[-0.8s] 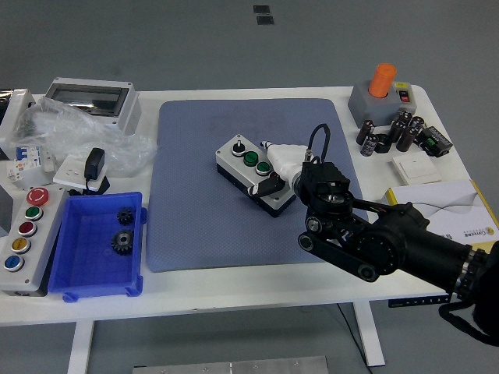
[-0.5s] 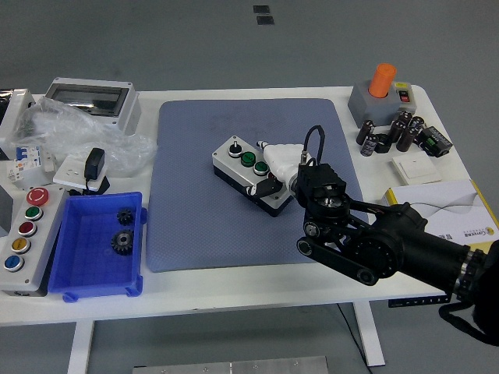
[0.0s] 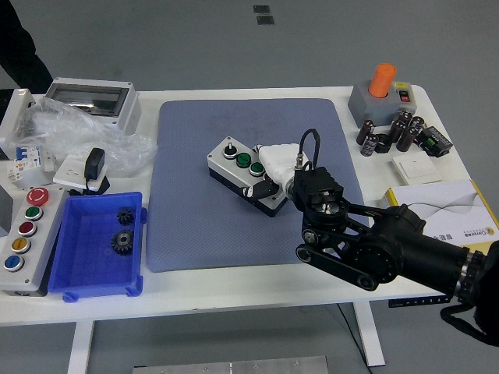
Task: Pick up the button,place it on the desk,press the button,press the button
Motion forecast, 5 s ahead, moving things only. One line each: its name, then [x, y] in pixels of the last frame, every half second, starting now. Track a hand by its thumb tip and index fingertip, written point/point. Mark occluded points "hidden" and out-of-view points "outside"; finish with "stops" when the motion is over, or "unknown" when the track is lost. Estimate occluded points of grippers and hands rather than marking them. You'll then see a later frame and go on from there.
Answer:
grey push-button box: [248, 176] [240, 147] [212, 177] [218, 182] [232, 185] [235, 187] [237, 189] stops
white five-fingered robot hand: [242, 192]/[254, 148] [239, 169]/[248, 119] [220, 202]/[205, 150] [227, 202]/[209, 155] [238, 204]/[222, 159] [241, 206]/[226, 161] [244, 207]/[229, 163] [245, 208]/[232, 163] [247, 210]/[233, 160] [251, 207]/[230, 147] [281, 202]/[269, 138]

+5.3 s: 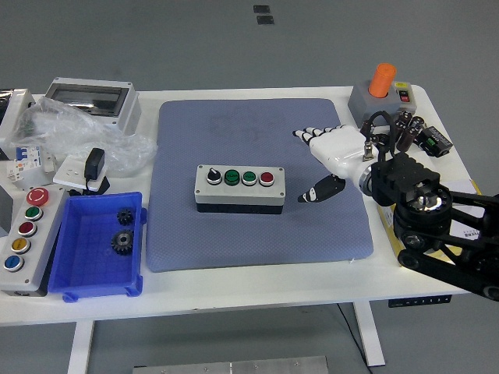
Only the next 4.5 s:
white five-fingered robot hand: [299, 199]/[293, 133] [288, 213]/[262, 163] [290, 199]/[266, 171] [293, 210]/[268, 180] [283, 184]/[265, 153] [300, 127]/[297, 89] [330, 87]/[349, 47] outside [412, 100]/[436, 74] [401, 116]/[434, 88]

